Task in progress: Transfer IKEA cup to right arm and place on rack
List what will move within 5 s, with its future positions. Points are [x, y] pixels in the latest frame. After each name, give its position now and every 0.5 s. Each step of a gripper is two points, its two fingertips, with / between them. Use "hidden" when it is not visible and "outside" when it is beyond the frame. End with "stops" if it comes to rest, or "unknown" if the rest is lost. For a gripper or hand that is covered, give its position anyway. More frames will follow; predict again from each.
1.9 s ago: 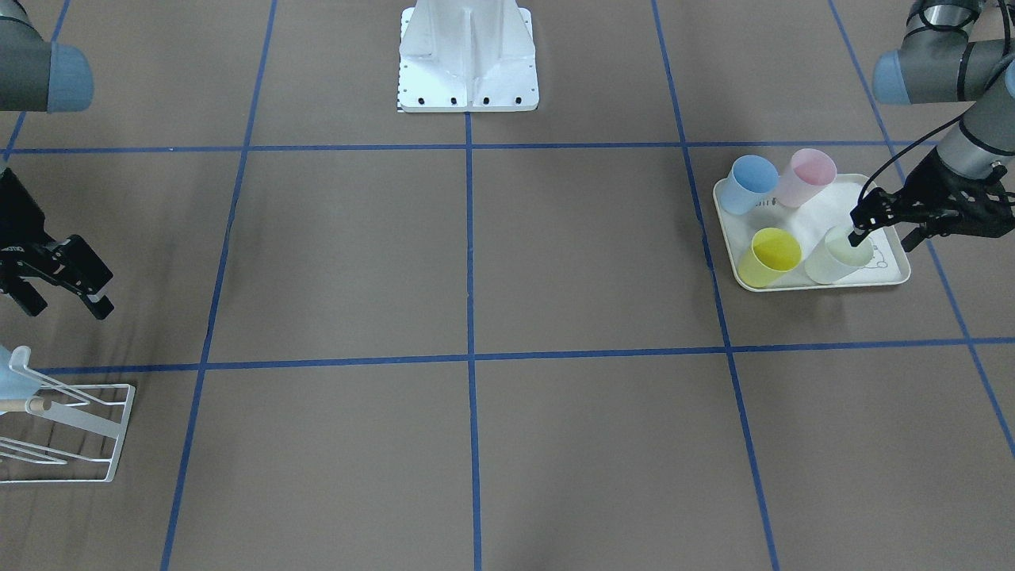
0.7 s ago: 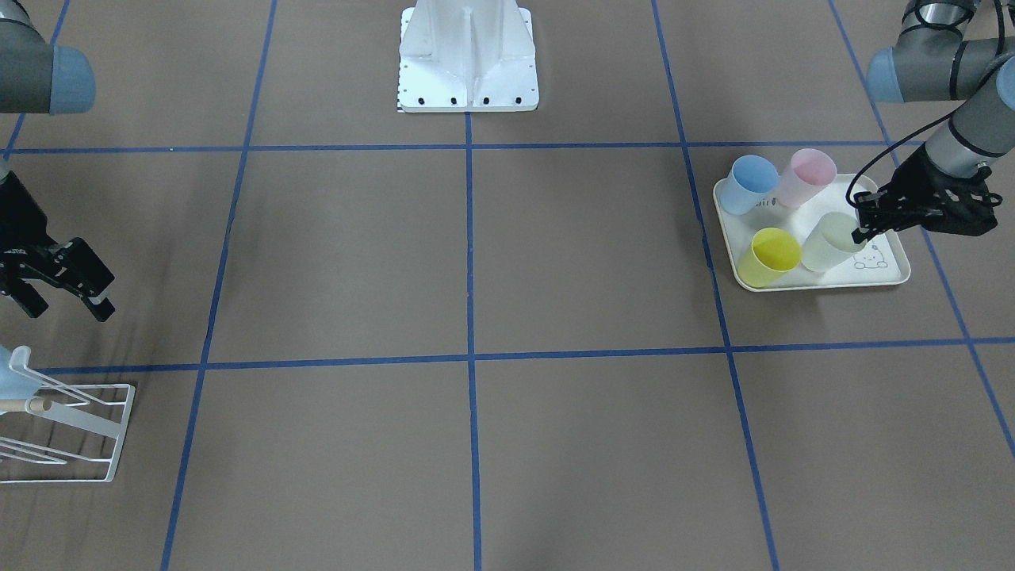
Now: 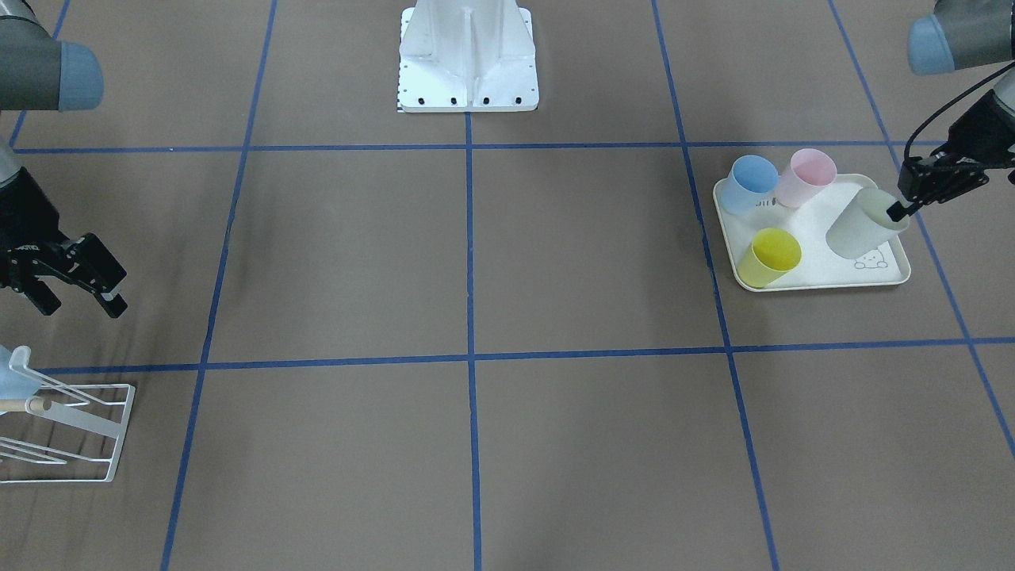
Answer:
white cup: [864, 224] [762, 222] [622, 189] [484, 153] [449, 147] [414, 140] [391, 132] [382, 124] [376, 120] [371, 122] [367, 124]
robot's left gripper: [893, 218]/[892, 218] [805, 214]/[804, 214] [602, 185]/[601, 185] [508, 153]/[507, 152] [451, 145]/[450, 144] [432, 144]/[431, 143] [420, 136]/[419, 135] [407, 127]/[406, 127] [405, 127]/[405, 126] [405, 129]/[402, 124] [426, 138]/[408, 103]
robot's right gripper: [119, 313]/[57, 311] [184, 291]/[135, 291] [271, 216]/[242, 228] [303, 163]/[298, 176] [321, 158]/[337, 158] [345, 156]/[360, 154] [349, 157]/[363, 155] [354, 156]/[368, 154] stops

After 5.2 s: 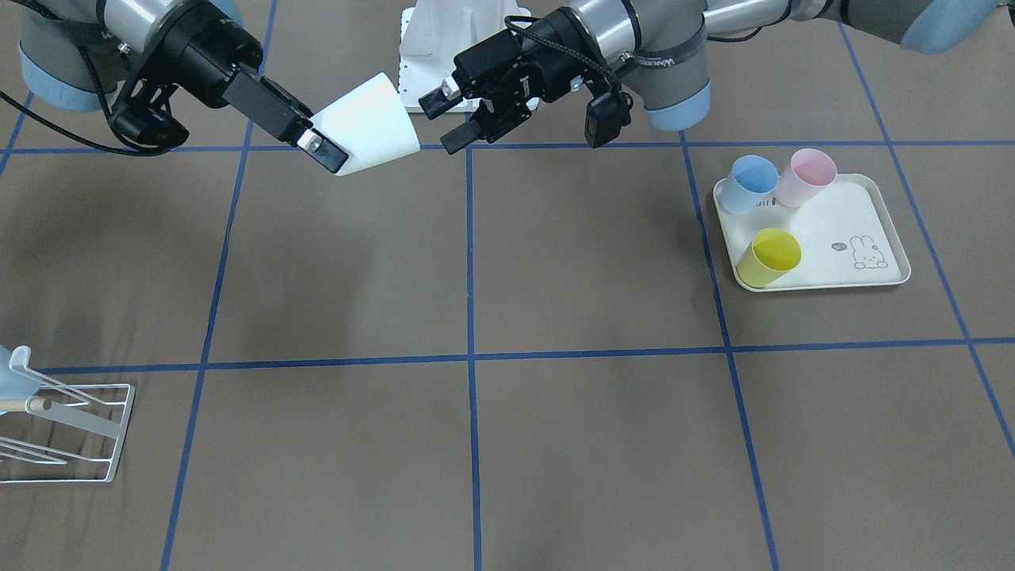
white cup: [365, 125] [241, 205] [118, 285] [36, 338] [22, 348] [10, 357] [24, 362] [39, 366] [44, 365] stops
robot's left gripper: [444, 147]/[425, 112] [467, 166]/[448, 133] [474, 175]/[455, 144] [476, 178]/[457, 149] [477, 180]/[458, 150] [476, 177]/[457, 146] [476, 176]/[458, 146] [480, 179]/[461, 148] [568, 225]/[536, 196] [730, 237]/[687, 218] [832, 189]/[776, 186]
robot's right gripper: [344, 165]/[354, 167] [234, 232]/[230, 242] [79, 314]/[53, 318] outside outside outside outside outside [41, 345]/outside [103, 319]/[55, 312] [162, 299]/[113, 296]

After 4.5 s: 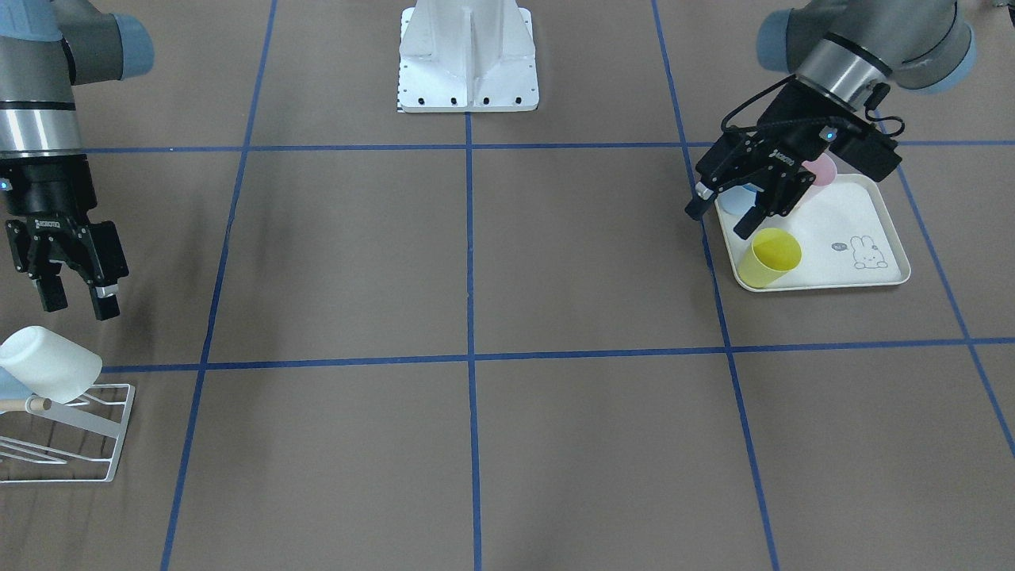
pink cup: [806, 178] [806, 178] [806, 178] [806, 178] [806, 178] [813, 174] [833, 163] [852, 152] [777, 151] [664, 156] [533, 164]
robot's left gripper: [734, 236]/[690, 217] [835, 188]/[779, 186] [857, 171]/[804, 172] [851, 162]/[802, 164] [856, 169]/[808, 173] [824, 167]/[809, 168] [839, 162]/[837, 162] [868, 146]/[866, 146] [814, 142]/[812, 142] [655, 155]/[652, 154] [546, 165]/[544, 163]
robot's right gripper: [105, 319]/[56, 311] [164, 298]/[114, 296] [202, 285]/[152, 284] [220, 280]/[170, 280] [225, 279]/[175, 280] [225, 279]/[176, 280] [225, 282]/[175, 282] [232, 279]/[182, 280] [266, 265]/[219, 270] [357, 199]/[320, 215] [425, 107]/[403, 136]

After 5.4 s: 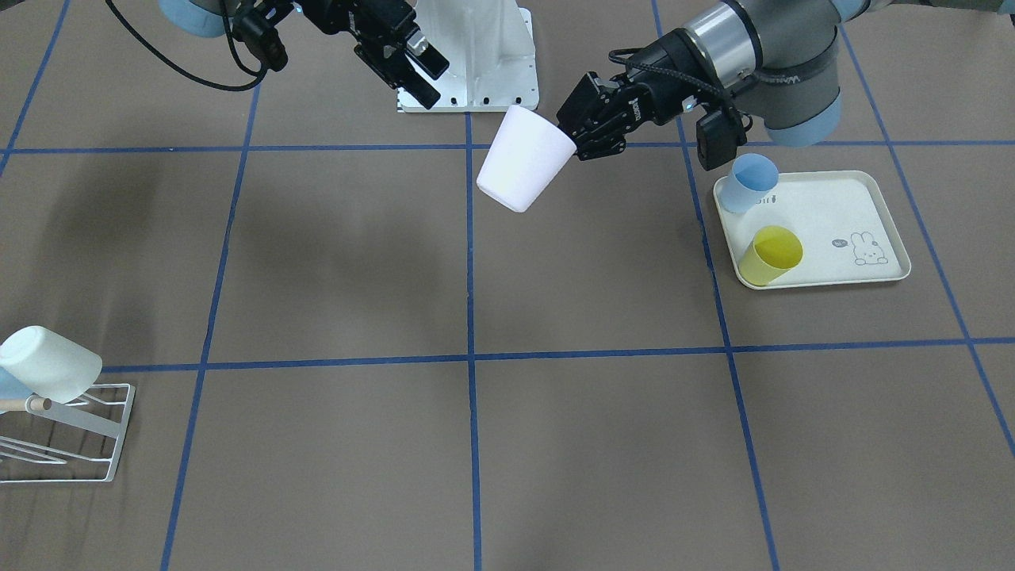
pink cup: [523, 159] [500, 124] [477, 90] [468, 72] [461, 67] [453, 75] [423, 108] [282, 262] [169, 362] [92, 389] [15, 415]
robot's left gripper: [533, 162]/[531, 160] [498, 121]/[496, 119] [487, 101]/[486, 98] [479, 86]/[478, 84] [475, 70]/[473, 67] [485, 81]/[469, 48] [525, 112]/[502, 62] [558, 164]/[534, 128] [569, 191]/[545, 162] [573, 208]/[547, 181] [571, 210]/[544, 183]
robot's right gripper: [443, 75]/[435, 104] [450, 79]/[449, 100] [448, 79]/[449, 100] [448, 80]/[448, 101] [450, 84]/[451, 102] [454, 89]/[454, 103] [424, 140]/[421, 153] [296, 300]/[274, 303] [121, 425]/[83, 412] outside outside

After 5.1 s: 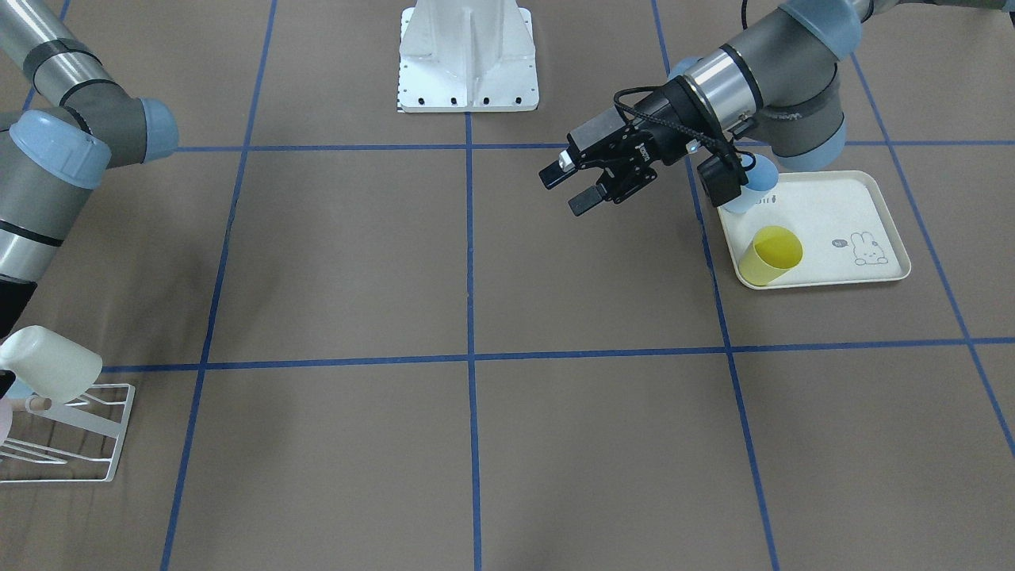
pink cup: [0, 420] [0, 430] [0, 439] [0, 445] [0, 448] [2, 451] [10, 455] [17, 458] stops
robot's left gripper: [571, 210]/[544, 183] [570, 209]/[544, 182] [569, 207]/[543, 179] [569, 206]/[542, 178] [568, 204]/[542, 175] [570, 204]/[543, 175] [570, 205]/[544, 176] [627, 226]/[601, 197] [752, 252]/[718, 227] [847, 254]/[794, 240] [841, 238]/[789, 234]
robot's right gripper: outside outside outside outside outside outside outside outside [93, 371]/[26, 353] [193, 328]/[128, 320] [233, 311]/[171, 306]

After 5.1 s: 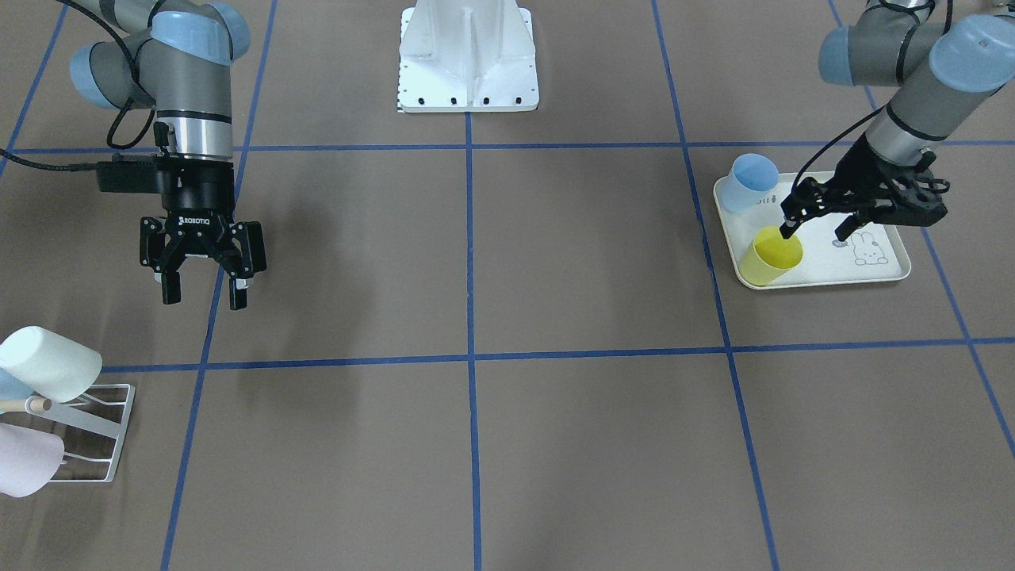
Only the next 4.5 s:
yellow cup: [771, 257] [773, 247] [775, 238] [722, 224] [643, 209] [564, 185] [515, 143] [499, 100] [488, 69] [482, 56]
robot's left gripper: [835, 237]/[784, 235] [810, 240]/[762, 238] [782, 239]/[775, 238] [802, 237]/[801, 236] [703, 221]/[702, 220] [564, 190]/[562, 189] [529, 163]/[528, 162] [503, 113]/[503, 112] [488, 84]/[488, 82] [482, 73]/[482, 72]
robot's right gripper: [236, 309]/[174, 304] [240, 306]/[179, 301] [243, 305]/[182, 300] [255, 298]/[195, 294] [327, 226]/[275, 234] [402, 139]/[364, 161] [444, 92]/[420, 114] [462, 69]/[438, 94] [466, 67]/[447, 88] [466, 69]/[455, 83]

